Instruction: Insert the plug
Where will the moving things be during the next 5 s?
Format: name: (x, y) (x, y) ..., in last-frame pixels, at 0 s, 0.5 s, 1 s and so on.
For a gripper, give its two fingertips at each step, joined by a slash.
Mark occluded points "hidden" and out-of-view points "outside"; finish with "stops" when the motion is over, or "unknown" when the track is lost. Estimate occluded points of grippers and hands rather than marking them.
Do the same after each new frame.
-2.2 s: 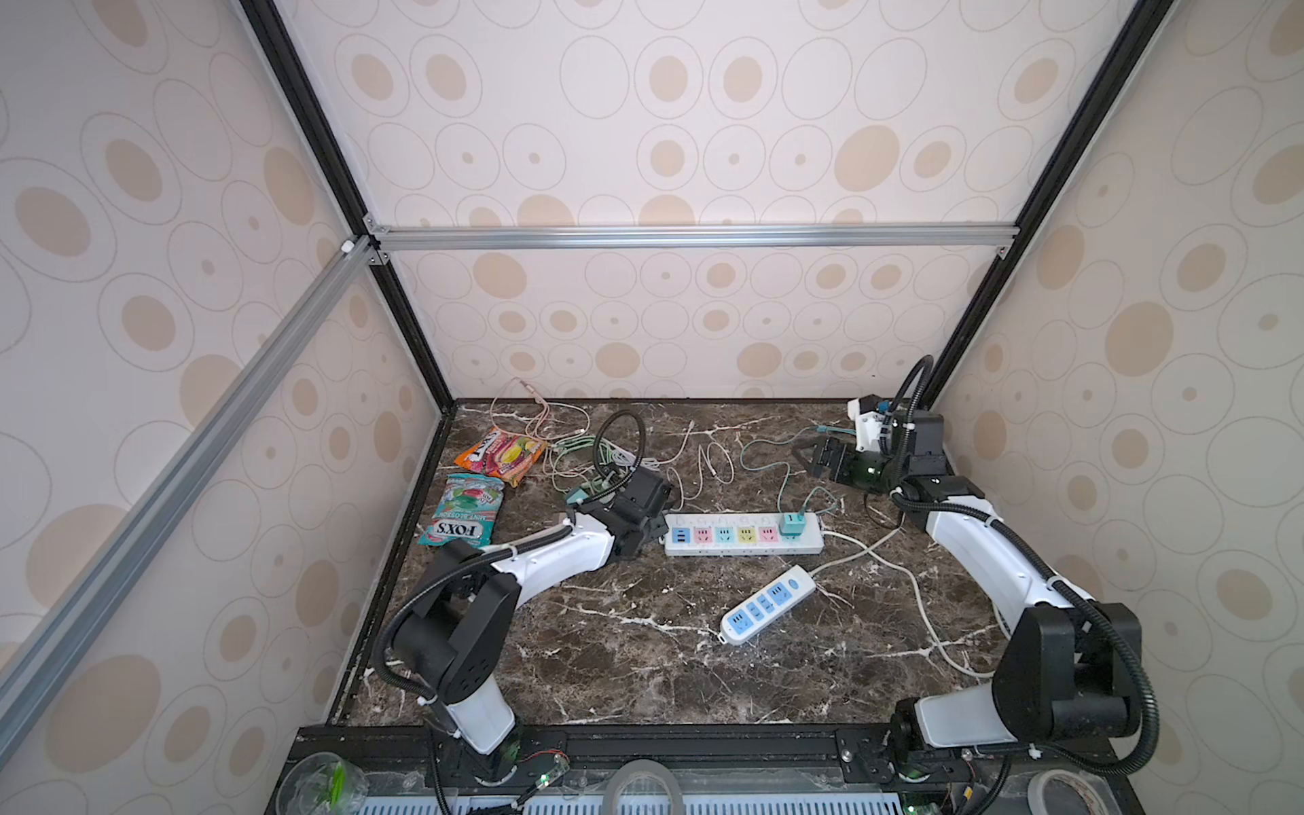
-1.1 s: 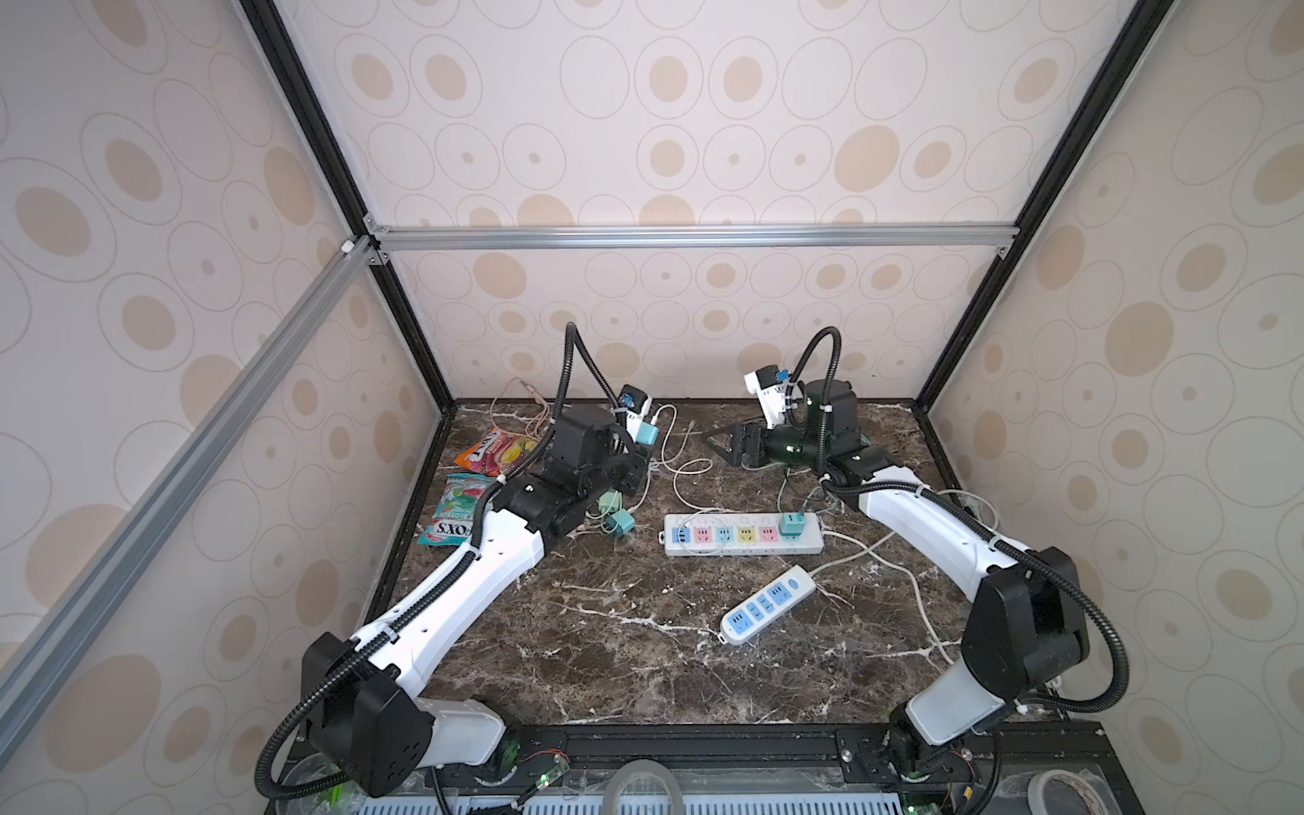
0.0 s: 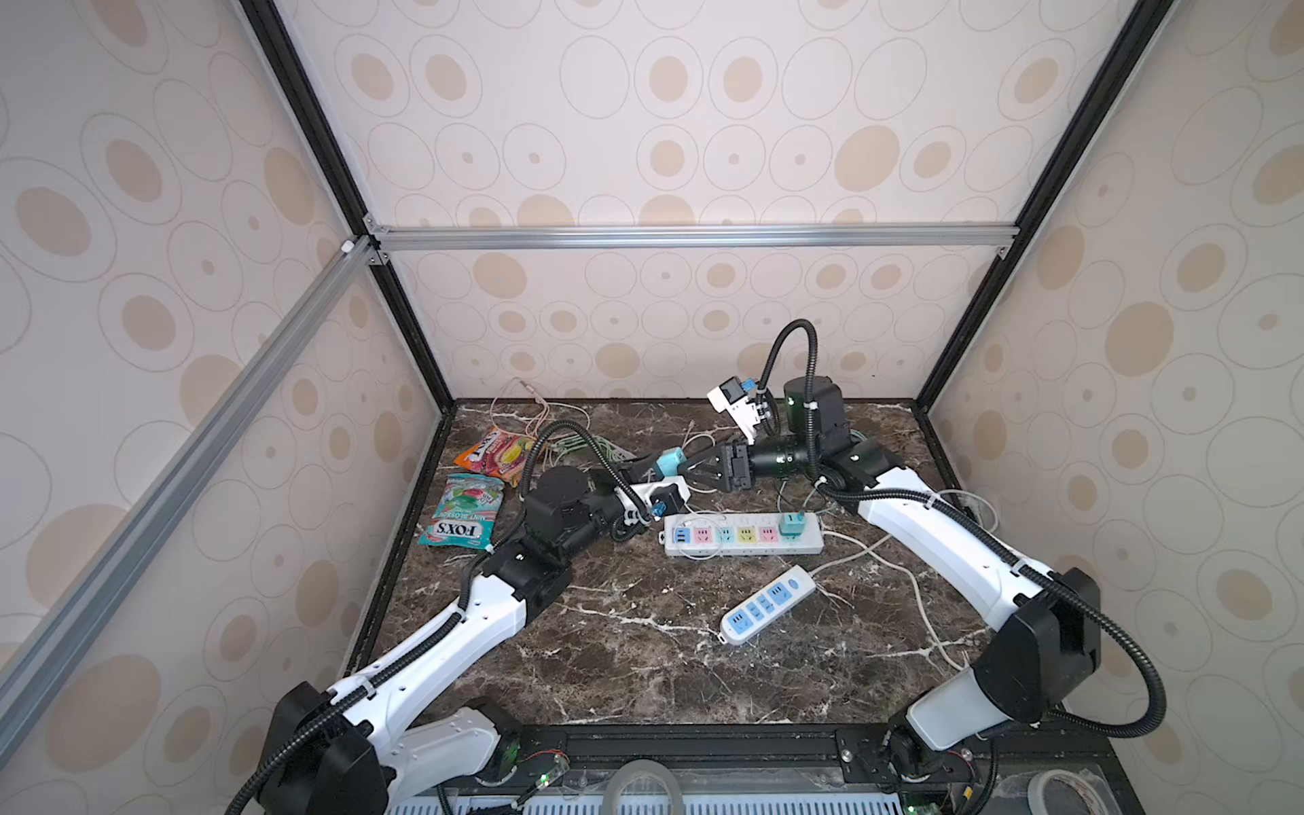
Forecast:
teal charger plug: (670, 463) (671, 465) (673, 468) (680, 467) (687, 469) (689, 477) (707, 502) (737, 517) (762, 517) stops
white charging cable: (699, 460) (697, 458) (694, 457) (696, 457) (696, 455) (690, 452) (664, 418) (662, 413) (687, 434) (699, 447) (701, 451)
robot's left gripper: (663, 455)/(672, 477) (665, 457)/(673, 479) (668, 461)/(676, 483) (635, 444)/(674, 490) (639, 468)/(681, 494) (670, 471)/(680, 476) (615, 387)/(616, 387) (613, 384)/(615, 384) (673, 443)/(675, 443) (681, 448)/(682, 448) (682, 461)/(683, 461)
robot's right gripper: (680, 471)/(688, 461) (678, 465)/(684, 456) (674, 472)/(680, 464) (684, 470)/(688, 462) (691, 470)/(695, 460) (692, 478)/(695, 468) (709, 501)/(711, 488) (738, 526)/(737, 514) (767, 518)/(765, 507) stops

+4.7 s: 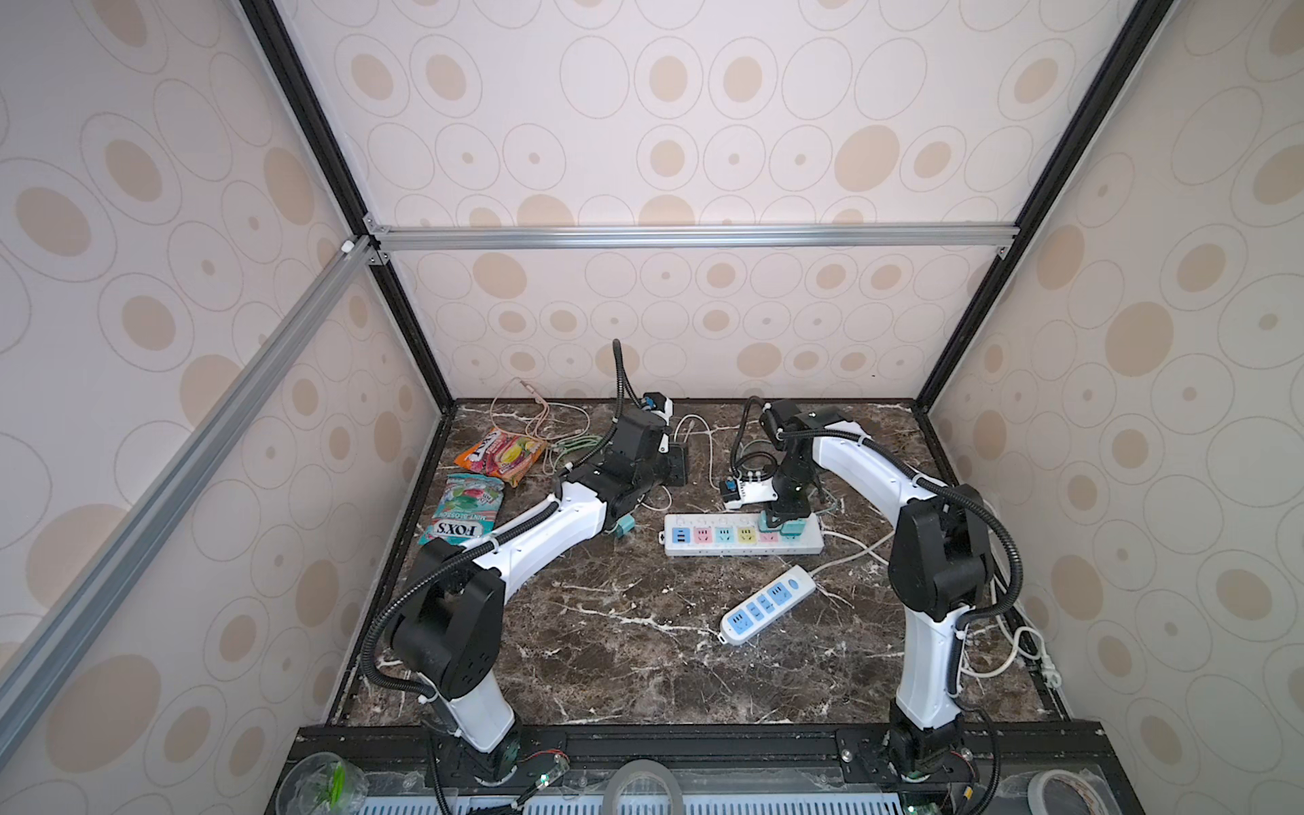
teal charger plug: (619, 522) (619, 522) (619, 522) (619, 522) (623, 520) (639, 513) (655, 507) stops
white charging cable: (699, 448) (703, 452) (709, 452) (722, 452) (751, 447) (758, 440) (765, 433) (779, 455) stops
bundled lilac cable: hidden hidden hidden hidden hidden hidden hidden (644, 444) hidden (668, 456) (668, 456)
robot's left gripper: (681, 452)/(682, 452) (682, 463)/(683, 463) (681, 458)/(683, 458) (686, 433)/(687, 433) (729, 419)/(730, 419) (792, 420)/(793, 421) (755, 403)/(756, 405) (801, 411)/(803, 417) (761, 431)/(781, 471) (719, 394)/(755, 426) (657, 436)/(699, 457)
robot's right gripper: (770, 521)/(768, 511) (769, 526)/(767, 516) (769, 526)/(767, 515) (760, 526)/(760, 479) (799, 472)/(839, 436) (836, 451)/(893, 442) (838, 452)/(895, 446) (838, 459)/(895, 457) (823, 462)/(874, 463) (810, 463)/(857, 466) (805, 464)/(850, 468)

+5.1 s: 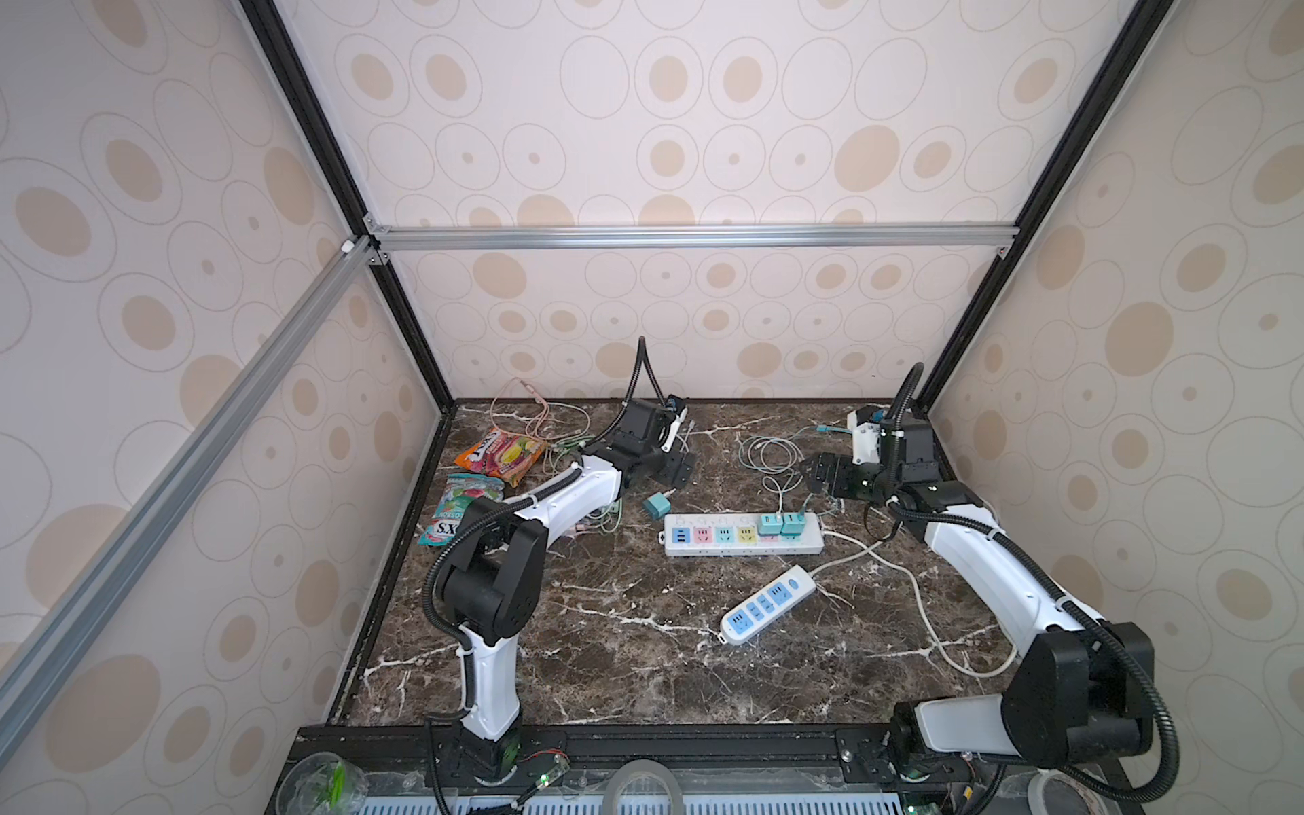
teal charger plug: (658, 505) hidden hidden hidden hidden hidden (683, 485) (694, 490) (703, 494) stops
bundled lilac cable: (668, 456) (668, 456) (668, 456) (668, 456) (668, 456) (668, 456) hidden hidden (699, 462) stops
robot's left gripper: (649, 442)/(691, 462) (635, 483)/(666, 503) (643, 497)/(664, 516) (645, 504)/(660, 519) (648, 504)/(661, 516) (646, 505)/(660, 516) (669, 489)/(684, 501) (686, 488)/(699, 504) (693, 485)/(702, 504) stops
robot's right gripper: (805, 464)/(849, 469) (804, 465)/(848, 470) (803, 467)/(848, 472) (804, 468)/(849, 473) (801, 467)/(844, 471) (798, 467)/(838, 471) (771, 466)/(801, 470) (742, 477)/(768, 479) (723, 491)/(743, 491) (712, 489)/(725, 490) (701, 490)/(709, 490)

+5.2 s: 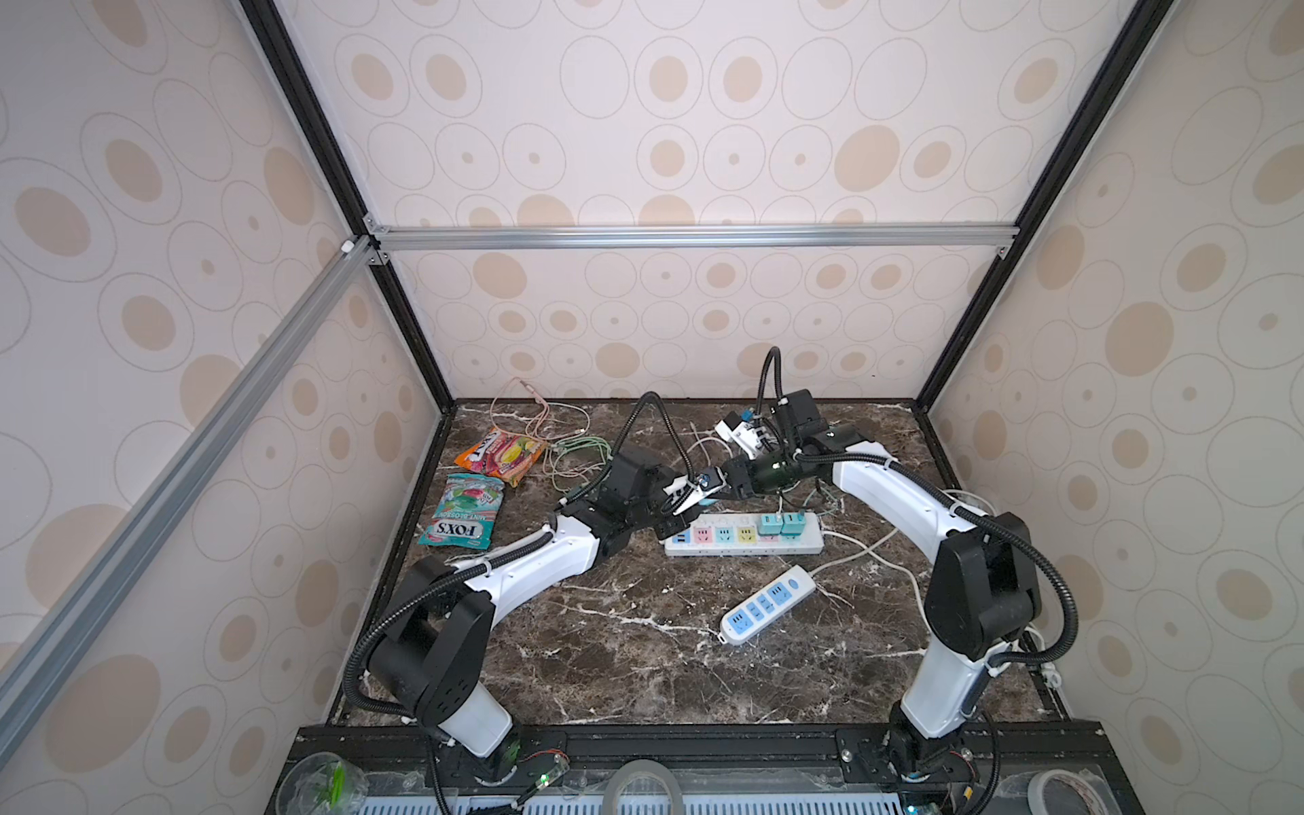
teal charger plug: (709, 493) (711, 489) (723, 482) (730, 480) (733, 482) (743, 481) (756, 479) (761, 482) (755, 491) (751, 513) (749, 520)
bundled lilac cable: (703, 465) (703, 465) (699, 482) (700, 486) (706, 482) (722, 445) (742, 399) (733, 447) (725, 466) stops
robot's left gripper: (697, 486)/(705, 507) (693, 482)/(704, 505) (661, 453)/(699, 486) (650, 475)/(687, 489) (677, 489)/(705, 500) (706, 476)/(707, 477) (733, 414)/(737, 416) (697, 460)/(724, 477) (675, 463)/(712, 486) (635, 457)/(679, 473) (573, 460)/(625, 460)
robot's right gripper: (702, 492)/(710, 492) (706, 493)/(712, 492) (716, 475)/(723, 473) (734, 481)/(742, 478) (736, 484)/(744, 481) (738, 484)/(746, 480) (756, 481)/(766, 477) (763, 485)/(773, 481) (757, 492)/(766, 486) (755, 516)/(759, 507) (751, 520)/(753, 511)

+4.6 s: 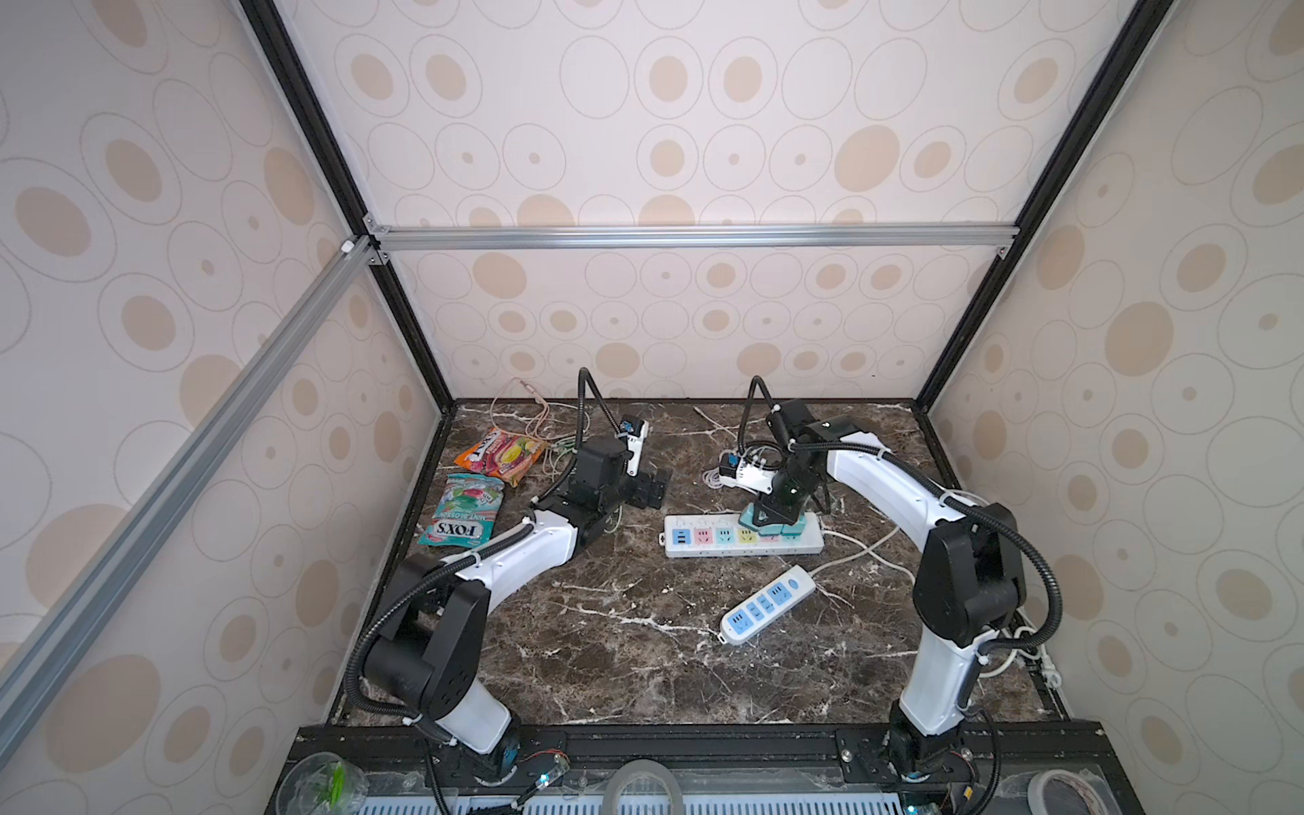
robot's left gripper: (625, 457)/(671, 472) (563, 458)/(616, 453) (539, 456)/(593, 443) (536, 457)/(590, 444) (536, 458)/(590, 445) (540, 460)/(594, 448) (544, 467)/(597, 457) (558, 473)/(610, 467) (550, 508)/(598, 502) (555, 507)/(600, 501) (569, 525)/(613, 520)
robot's right gripper: (755, 519)/(758, 510) (751, 521)/(752, 511) (752, 522)/(752, 512) (750, 526)/(750, 516) (751, 528)/(750, 517) (751, 527)/(750, 516) (745, 536)/(746, 489) (744, 501)/(768, 455) (768, 442)/(821, 422) (773, 439)/(829, 428) (777, 439)/(833, 429)

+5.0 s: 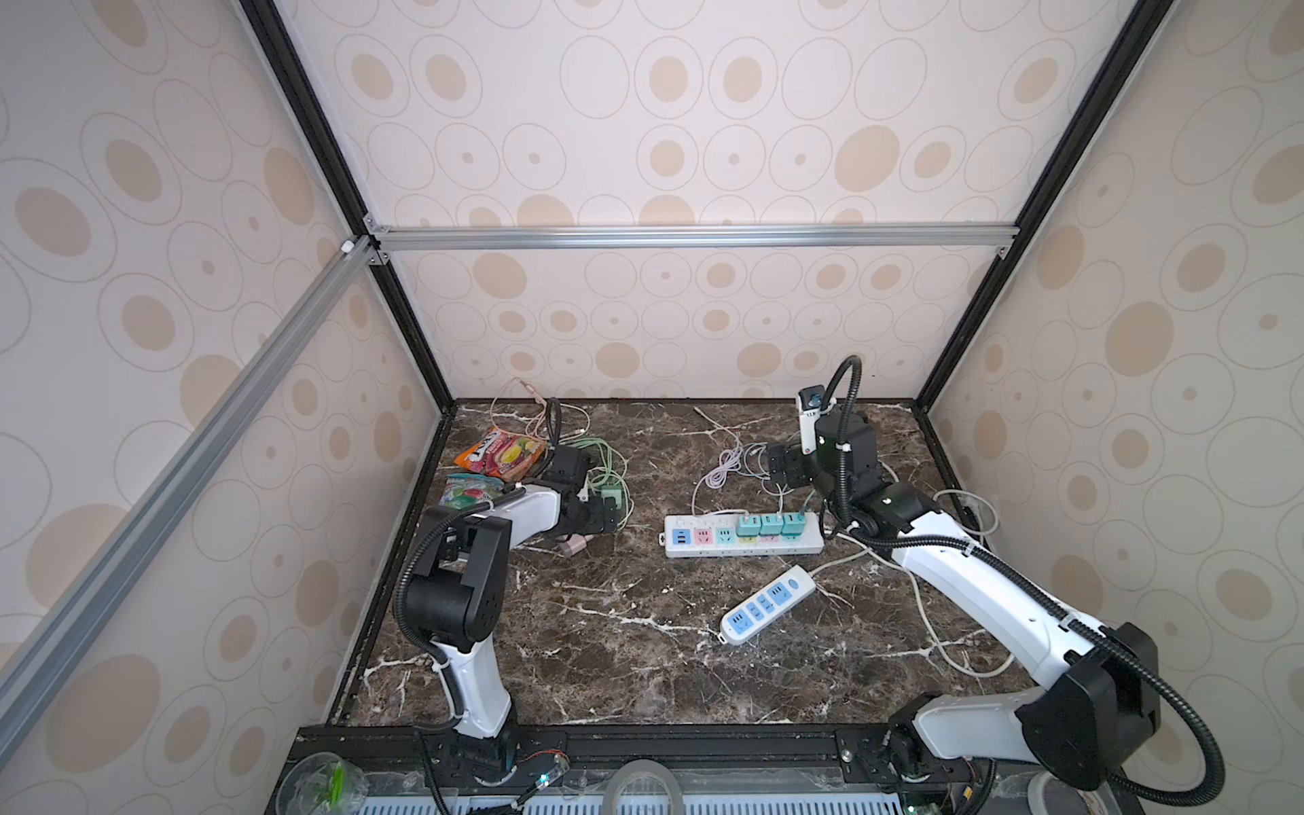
pink charger plug: (575, 542) hidden hidden hidden hidden hidden hidden (644, 312) (644, 319) (564, 324) (566, 332)
teal charger plug: hidden hidden hidden (585, 507) (585, 507) hidden hidden (585, 495) (581, 495) (569, 486) (587, 507)
robot's left gripper: (569, 525)/(613, 520) (607, 563)/(653, 561) (597, 571)/(640, 571) (609, 572)/(638, 572) (613, 568)/(631, 568) (624, 527)/(644, 528) (633, 385)/(658, 386) (638, 329)/(665, 334) (637, 337)/(664, 342) (553, 343)/(584, 344) (554, 351)/(584, 352)
robot's right gripper: (777, 439)/(833, 429) (767, 446)/(821, 433) (763, 445)/(817, 433) (766, 446)/(820, 434) (763, 446)/(817, 434) (747, 451)/(797, 436) (698, 477)/(732, 457) (646, 461)/(672, 439) (582, 443)/(604, 428) (598, 354)/(598, 354) (621, 348)/(621, 347)

